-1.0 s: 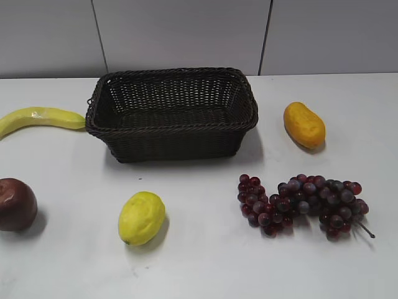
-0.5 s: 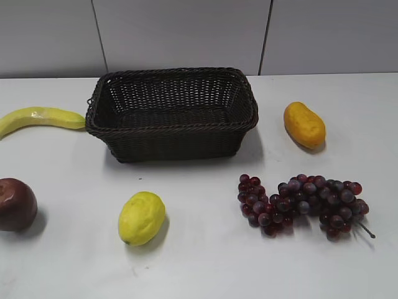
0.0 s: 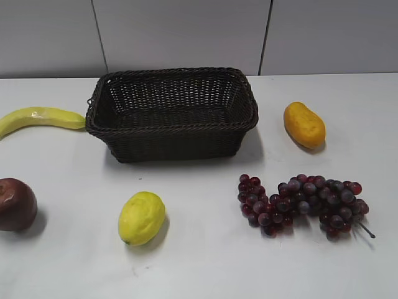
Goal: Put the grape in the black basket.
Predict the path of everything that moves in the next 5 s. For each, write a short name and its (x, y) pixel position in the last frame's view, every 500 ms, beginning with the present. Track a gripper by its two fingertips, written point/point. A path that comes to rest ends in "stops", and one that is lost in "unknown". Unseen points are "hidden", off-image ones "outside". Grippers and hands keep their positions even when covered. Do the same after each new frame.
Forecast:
bunch of dark red grapes: (303, 204) (303, 204) (303, 205) (303, 205) (304, 200) (308, 120) (289, 52) (245, 71) (200, 90) (185, 98) (185, 99)
robot's right gripper: outside (384, 186)/outside (332, 195)/(363, 179) (315, 208)/(343, 194) (320, 209)/(334, 202) (326, 124)/(340, 118) outside (217, 0)/outside (195, 86)/(206, 81) (186, 91)/(212, 81) (206, 35)/(235, 21)

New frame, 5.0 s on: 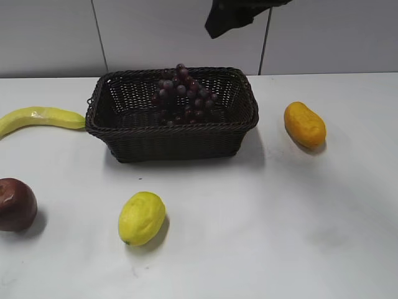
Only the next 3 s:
robot's right gripper: (211, 32)/(241, 17) (317, 5)/outside outside outside stops

